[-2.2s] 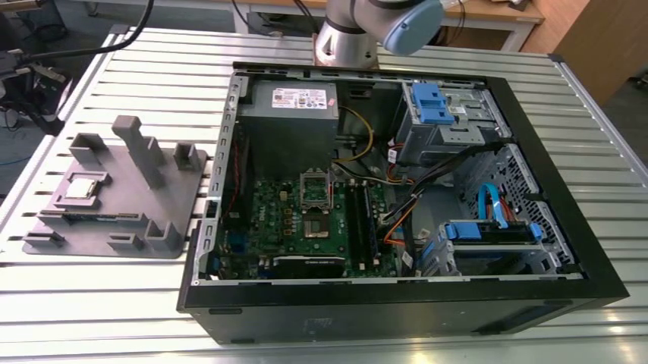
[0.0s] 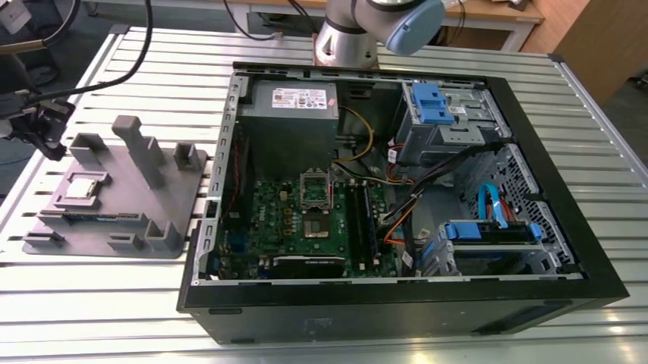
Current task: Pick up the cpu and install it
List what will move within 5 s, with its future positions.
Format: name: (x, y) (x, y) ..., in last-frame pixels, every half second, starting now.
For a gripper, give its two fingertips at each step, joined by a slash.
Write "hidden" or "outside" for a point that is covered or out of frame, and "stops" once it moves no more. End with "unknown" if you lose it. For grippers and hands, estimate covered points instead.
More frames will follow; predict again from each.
gripper: (63, 167)/(62, 167) (64, 173)/(64, 173) (67, 177)/(66, 177) (68, 178)/(68, 178) (68, 178)/(68, 178) (68, 179)/(67, 179) (64, 179)/(63, 179) (63, 181)/(63, 181) (67, 185)/(66, 185) (70, 188)/(69, 188) (73, 190)/(72, 190)

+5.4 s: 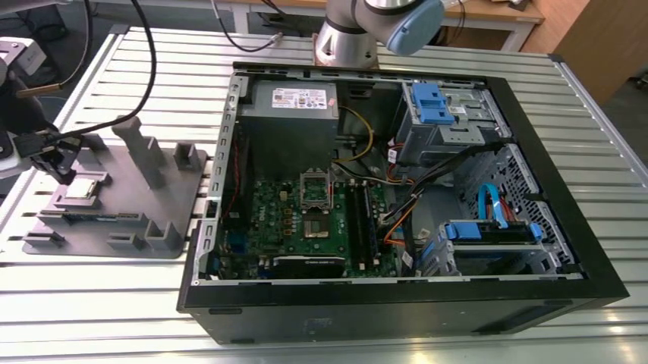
gripper: (73, 191)/(73, 191) (74, 192)/(74, 192) (77, 194)/(77, 194) (81, 196)/(80, 196) (83, 197)/(83, 197) (83, 196)/(83, 196) (83, 197)/(83, 197) (83, 197)/(83, 197) (86, 197)/(80, 197) (94, 196)/(71, 196) (98, 196)/(66, 195)

